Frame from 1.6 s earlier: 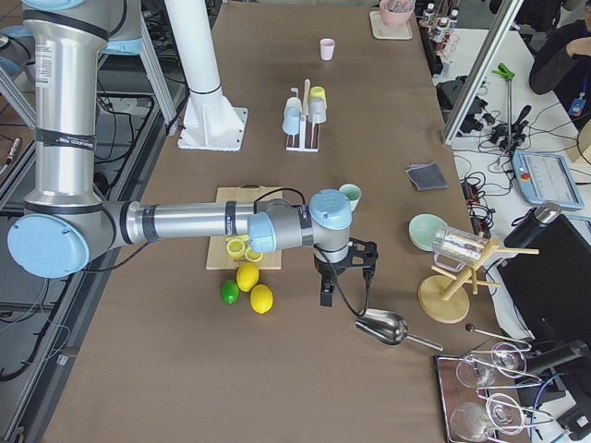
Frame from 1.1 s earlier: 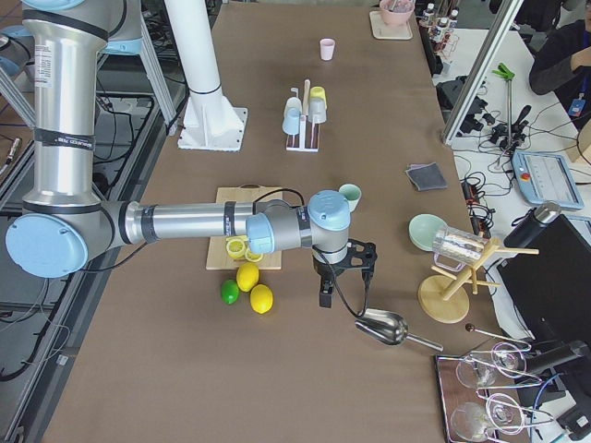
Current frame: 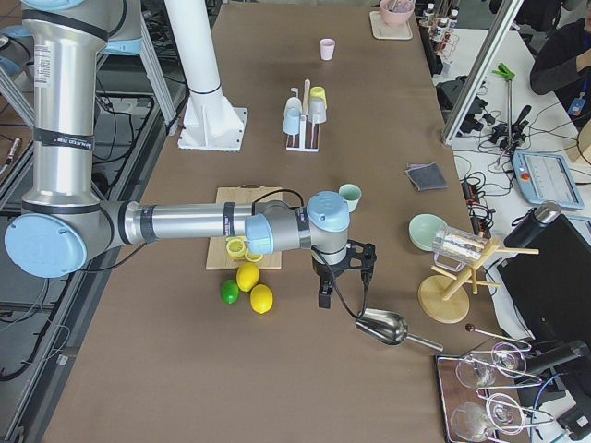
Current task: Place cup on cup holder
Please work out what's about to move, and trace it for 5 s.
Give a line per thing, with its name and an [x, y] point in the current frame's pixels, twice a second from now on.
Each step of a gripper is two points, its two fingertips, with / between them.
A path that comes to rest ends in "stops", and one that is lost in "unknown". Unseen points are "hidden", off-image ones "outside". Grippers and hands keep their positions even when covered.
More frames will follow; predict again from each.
robot's left gripper: outside outside outside/[330, 1] [345, 0]/[345, 8] [352, 16]/[350, 25] [350, 23]/[344, 34] [348, 34]/[340, 43] [343, 37]/[334, 43] [340, 41]/[329, 46] [339, 42]/[327, 47] [337, 45]/[324, 50]
robot's right gripper: [332, 274]/[327, 304] [332, 274]/[327, 304] [332, 275]/[327, 305] [331, 275]/[326, 305] [331, 275]/[326, 305] [331, 275]/[326, 305] [331, 272]/[327, 303] [338, 259]/[336, 288] [355, 211]/[357, 237] [356, 177]/[359, 200] [370, 166]/[374, 187]

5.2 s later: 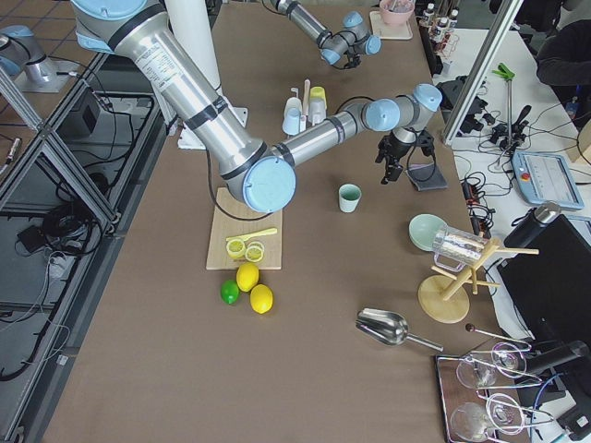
robot's left gripper: [336, 45]/[323, 49] [334, 45]/[321, 49] [333, 44]/[320, 49] [333, 43]/[319, 47] [332, 42]/[319, 45] [332, 42]/[318, 45] [331, 43]/[318, 46] [329, 44]/[319, 47] [330, 47]/[321, 52] [324, 45]/[316, 52] [320, 44]/[314, 51]
robot's right gripper: [376, 164]/[382, 183] [375, 171]/[383, 190] [369, 180]/[378, 198] [370, 184]/[379, 202] [367, 188]/[377, 205] [357, 190]/[367, 208] [352, 191]/[361, 209] [349, 191]/[359, 209] [347, 193]/[356, 210] [343, 195]/[353, 212] [341, 198]/[348, 211]

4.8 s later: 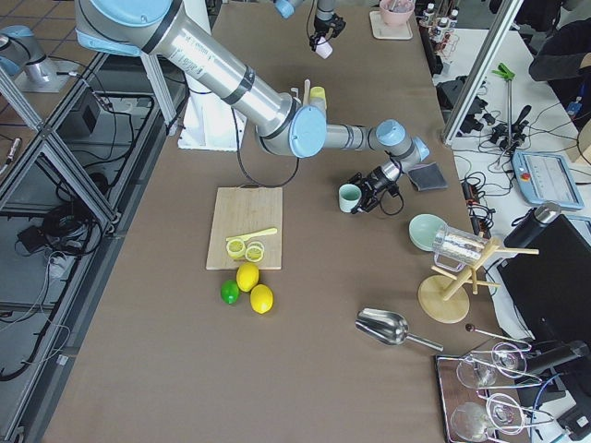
pink cup: [323, 49] [323, 46] [323, 42] [323, 39] [314, 44] [305, 49] [298, 54] [294, 59] [296, 64] [299, 68] [300, 72]
mint green cup: [349, 197] [360, 181] [371, 164] [381, 147] [382, 141] [382, 135] hidden hidden hidden hidden hidden
robot's left gripper: [321, 43]/[314, 51] [318, 44]/[312, 51] [324, 41]/[317, 47] [325, 41]/[317, 47] [319, 44]/[311, 51] [310, 52]/[303, 59] [300, 56]/[293, 64] [295, 62]/[288, 69] [300, 65]/[293, 73] [303, 71]/[297, 79] [303, 74]/[297, 82]
robot's right gripper: [342, 196]/[351, 213] [343, 195]/[350, 208] [363, 178]/[371, 192] [375, 148]/[384, 161] [381, 137]/[390, 149] [381, 128]/[392, 140] [373, 126]/[384, 137] [361, 100]/[373, 111] [357, 90]/[370, 100] [344, 96]/[359, 104] [336, 89]/[350, 96]

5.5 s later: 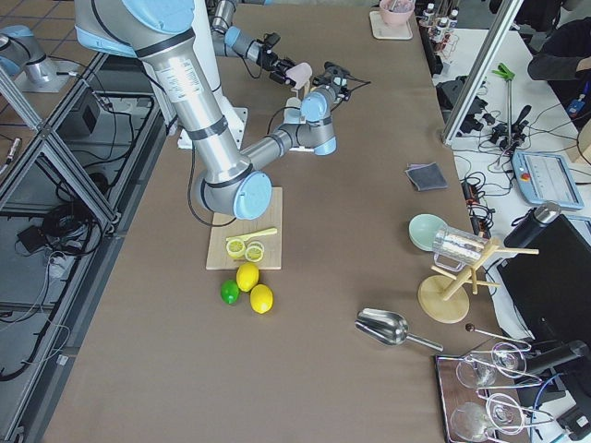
pink cup: [299, 75] [299, 77] [299, 79] [297, 84] [293, 94] stops
robot's left gripper: [302, 77]/[296, 85] [301, 80]/[295, 88] [301, 82]/[295, 90] [301, 82]/[295, 91] [301, 80]/[293, 92] [303, 78]/[294, 90] [311, 68]/[302, 79] [329, 62]/[321, 73] [346, 52]/[341, 64] [353, 33]/[352, 44] [348, 21]/[351, 32]
robot's right gripper: [331, 79]/[346, 87] [324, 84]/[339, 91] [321, 90]/[335, 97] [319, 92]/[333, 100] [318, 94]/[332, 102] [317, 92]/[337, 103] [329, 93]/[349, 104] [360, 108]/[380, 121] [374, 129]/[389, 145] [366, 141]/[375, 158] [352, 173]/[360, 191]

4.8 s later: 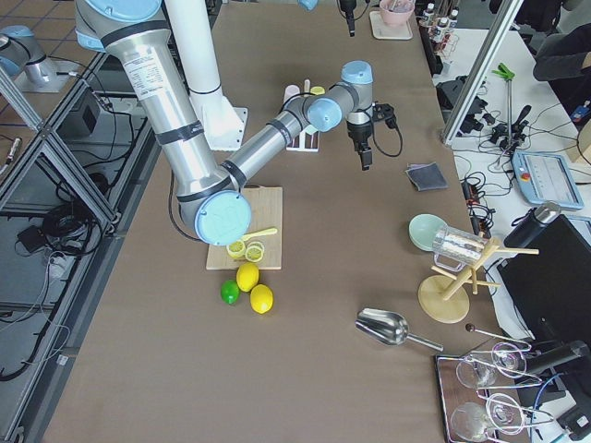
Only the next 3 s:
robot's left gripper: [350, 26]/[352, 36] [348, 14]/[350, 25] outside/[348, 4] outside outside outside outside
robot's right gripper: [358, 152]/[365, 170] [346, 205]/[356, 224] [339, 250]/[347, 275] [338, 277]/[338, 308] [334, 285]/[330, 318] stops

